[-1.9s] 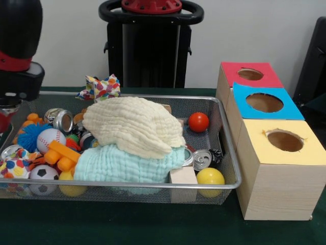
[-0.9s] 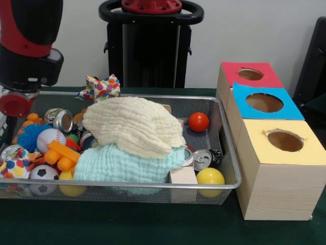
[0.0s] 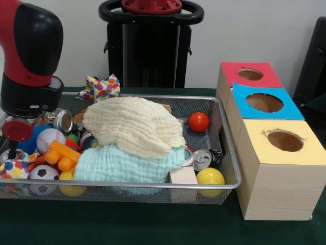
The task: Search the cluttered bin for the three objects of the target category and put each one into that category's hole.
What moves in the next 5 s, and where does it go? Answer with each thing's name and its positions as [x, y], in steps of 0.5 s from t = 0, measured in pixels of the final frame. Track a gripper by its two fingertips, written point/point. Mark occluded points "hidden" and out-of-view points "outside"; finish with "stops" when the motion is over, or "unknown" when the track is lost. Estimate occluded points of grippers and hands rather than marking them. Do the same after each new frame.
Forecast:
polka-dot wrapper: [14, 173] [13, 173] [12, 174] [12, 174] [11, 175] [11, 177] [13, 177] [27, 161] [50, 142] [102, 112] [148, 85]
cream cloth: [134, 126] [134, 126] [134, 126] [134, 126] [134, 126] [134, 126] [134, 126] [134, 126] [135, 126] [144, 123] [152, 121]
long orange toy block: [74, 162] [74, 162] [74, 162] [74, 162] [74, 162] [74, 162] [75, 162] [76, 161] [80, 160] stops
gripper: [9, 159]/[11, 147] [5, 165]/[7, 153] outside/[2, 158] outside outside outside [3, 178]/[3, 178] [33, 152]/[33, 152] [57, 135]/[57, 135] [110, 104]/[110, 104] [163, 65]/[163, 65]

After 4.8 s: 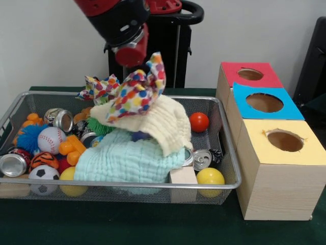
polka-dot wrapper: [139, 91] [158, 82] [152, 89] [133, 97] [122, 101] [121, 100] [121, 99] [121, 96] stops
polka-dot wrapper: [100, 90] [100, 90] [98, 90] [85, 92] [67, 93] [61, 91] [57, 90] [51, 93] [43, 99] stops
green spiky ball: [105, 119] [105, 119] [105, 120] [99, 122] [90, 124] [88, 124] [88, 124] [87, 122] [91, 120] [95, 118] [95, 118]
small orange basketball: hidden [116, 108] [116, 108] hidden hidden [82, 108] [79, 106] [74, 104] [66, 105] [68, 106] [74, 108]
gripper: [152, 74]/[152, 74] [170, 57]/[170, 57] [151, 87]/[151, 87] [108, 117]/[108, 117] [98, 122]/[98, 120] [93, 122]/[93, 120] [92, 122]/[92, 119] [88, 115]/[88, 109] [79, 111]/[79, 102] [71, 106]/[72, 94] [77, 87]/[78, 74]

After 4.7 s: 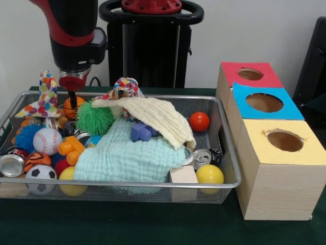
white baseball: [47, 141] [47, 141] [47, 141] [47, 141] [47, 141] [47, 141] [47, 141] [48, 141] [50, 142] [53, 142] [59, 143]
gripper: [73, 101]/[74, 89] [75, 85]/[76, 72] [49, 104]/[50, 92] [28, 124]/[24, 111] [33, 134]/[23, 124] [39, 136]/[27, 126] [36, 133]/[23, 123] [31, 135]/[15, 125] [35, 137]/[19, 128] [47, 136]/[32, 128] [59, 138]/[44, 131]

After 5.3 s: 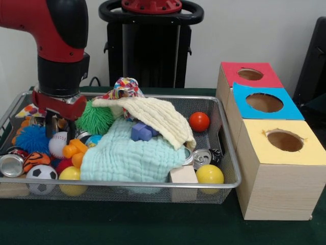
mint cloth: [131, 157] [134, 156] [139, 155] [145, 154] [153, 152] [137, 157] [130, 156] [130, 156] [130, 156] [131, 156] [133, 156]
white baseball: [63, 145] [66, 145] [72, 144] [75, 143] [75, 143] [72, 142] [71, 138] [71, 138] [73, 139] [79, 140] [80, 143]
long orange toy block: [87, 161] [91, 163] [101, 162] [119, 155] [133, 160] [113, 175] [107, 174] [107, 174] [107, 174] [108, 174] [111, 175]
gripper: [65, 143]/[49, 137] [66, 146]/[51, 140] [76, 141]/[61, 134] [95, 122]/[81, 114] [109, 128]/[95, 120] [113, 151]/[98, 143] [98, 150]/[85, 142] [81, 121]/[69, 113] [62, 124]/[51, 114] [73, 148]/[61, 139] [73, 154]/[61, 145]

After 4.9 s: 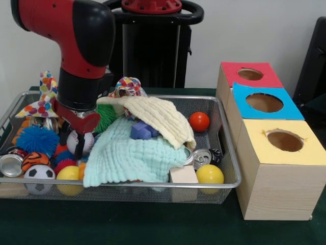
mint cloth: [133, 156] [134, 156] [134, 156] [137, 156] [138, 156] [143, 155] [145, 154] [143, 154] stops
white baseball: [80, 143] [81, 144] [83, 144] [80, 145] [80, 146] [83, 150] [85, 157] [84, 157] [85, 158] [84, 156] [83, 155]
long orange toy block: [111, 175] [111, 175] [111, 174] [112, 175] [113, 180] [117, 183] stops
gripper: [73, 154]/[61, 144] [71, 156]/[60, 146] [77, 158]/[66, 148] [87, 168]/[76, 158] [91, 175]/[82, 166] [112, 165]/[101, 156] [108, 157]/[97, 148] [101, 153]/[99, 150] [98, 151]/[98, 151] [99, 144]/[99, 144] [110, 104]/[110, 104]

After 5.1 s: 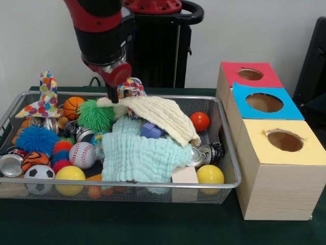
gripper: [110, 98]/[110, 98] [93, 90]/[93, 90] [68, 118]/[68, 118] [80, 137]/[80, 137] [80, 143]/[72, 132] [76, 142]/[69, 131] [80, 140]/[72, 128] [78, 146]/[72, 135] [76, 167]/[71, 156] [72, 176]/[71, 165] [95, 167]/[93, 156]

